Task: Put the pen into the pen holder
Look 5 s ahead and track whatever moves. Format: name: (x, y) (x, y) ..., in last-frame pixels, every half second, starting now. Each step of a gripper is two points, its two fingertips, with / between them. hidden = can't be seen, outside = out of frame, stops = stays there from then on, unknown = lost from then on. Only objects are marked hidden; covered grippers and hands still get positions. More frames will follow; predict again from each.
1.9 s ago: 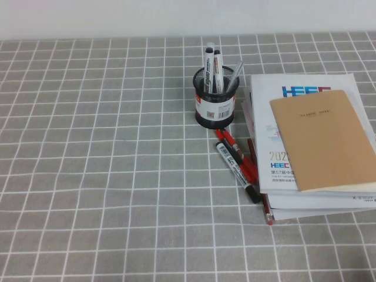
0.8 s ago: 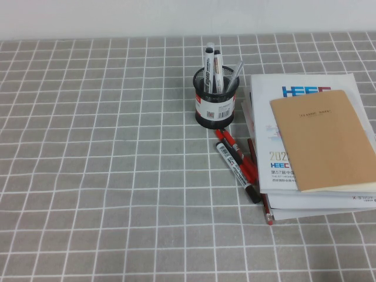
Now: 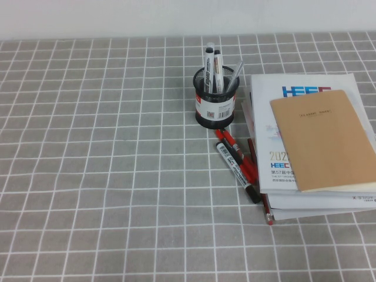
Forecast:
brown notebook: (324, 140) (324, 140) (324, 140) (324, 140) (324, 140) (324, 140) (328, 140) (332, 139) stops
robot's right gripper: outside outside outside (289, 166)/(289, 166) (244, 172)/(244, 172) (225, 166)/(231, 164) (243, 172)/(249, 169) (255, 178)/(261, 175) (256, 168)/(263, 165) (243, 161)/(257, 156) (228, 172)/(239, 168)

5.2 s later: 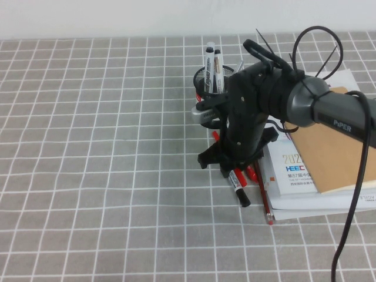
white marker with black cap: (231, 176) (217, 179) (220, 178) (225, 176) (224, 176) (217, 173) (215, 170) (212, 175) (213, 173) (210, 175) (206, 177)
black marker with red cap: (229, 159) (213, 163) (216, 161) (219, 160) (219, 160) (210, 162) (205, 163) (208, 162) stops
robot's right gripper: (226, 173)/(236, 169) (213, 168)/(213, 168) (206, 179)/(207, 178) (202, 185)/(215, 176) (211, 173)/(224, 164) (212, 177)/(221, 171) (212, 174)/(216, 172) (209, 171)/(217, 166) (210, 169)/(211, 168) (206, 171)/(210, 168) (201, 175)/(205, 173)

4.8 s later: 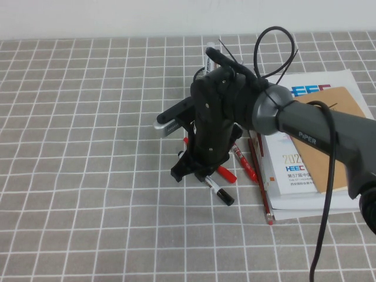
white marker with black cap: (206, 178) (206, 176) (206, 176) (204, 178) (185, 163) (185, 77) (207, 38) (211, 64) (204, 80) stops
robot's right gripper: (201, 176)/(205, 173) (196, 159)/(196, 158) (195, 162)/(207, 154) (197, 180)/(206, 174) (188, 175)/(192, 172) (170, 83)/(175, 81) (217, 31)/(222, 31) (210, 44)/(226, 42) outside (321, 60)/(321, 60) outside

